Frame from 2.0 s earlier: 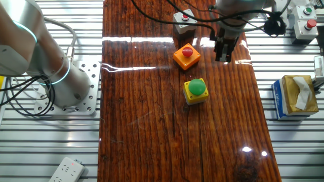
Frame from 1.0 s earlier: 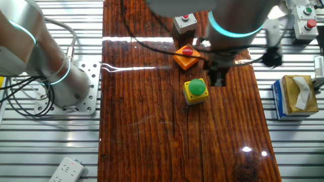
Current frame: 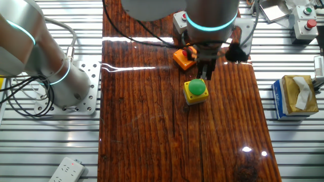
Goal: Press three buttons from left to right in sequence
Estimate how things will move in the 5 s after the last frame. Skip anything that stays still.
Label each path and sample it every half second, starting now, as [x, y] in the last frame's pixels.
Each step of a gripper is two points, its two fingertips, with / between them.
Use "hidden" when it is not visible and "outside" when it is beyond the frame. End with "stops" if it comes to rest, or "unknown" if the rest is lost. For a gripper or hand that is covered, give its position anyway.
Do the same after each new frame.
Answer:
gripper: [206, 74]/[206, 74] [207, 71]/[207, 71] [208, 71]/[208, 71] [208, 71]/[208, 71] [208, 71]/[208, 71] [208, 72]/[208, 72] [208, 71]/[208, 71] [208, 71]/[208, 71] [207, 71]/[207, 71] [200, 60]/[200, 60] [195, 48]/[195, 49]

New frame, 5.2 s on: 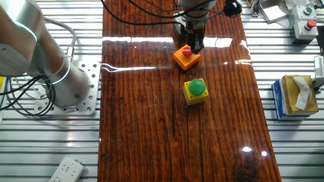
gripper: [194, 48]/[195, 50] [192, 44]/[194, 55] [192, 47]/[195, 62] [192, 49]/[195, 63] [192, 51]/[195, 65] [191, 53]/[195, 66] [192, 54]/[195, 67] [192, 54]/[195, 67] [191, 54]/[195, 67] [193, 53]/[196, 67] [192, 38]/[195, 53]

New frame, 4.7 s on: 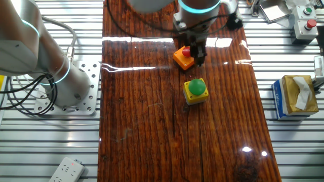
gripper: [194, 50]/[198, 64] [193, 36]/[196, 51] [198, 28]/[201, 43] [201, 23]/[202, 37] [201, 19]/[201, 33] [200, 16]/[200, 29] [198, 13]/[198, 26] [198, 13]/[197, 26] [197, 14]/[197, 28] stops

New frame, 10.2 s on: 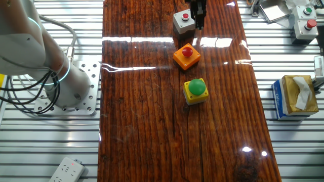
gripper: [195, 12]/[199, 29] [195, 15]/[199, 29] [195, 15]/[198, 29] [195, 15]/[198, 29] [195, 16]/[198, 29] [195, 16]/[198, 29] [188, 29]/[192, 46] [190, 27]/[194, 45] [193, 19]/[195, 37] [196, 13]/[197, 31] [196, 13]/[197, 31]

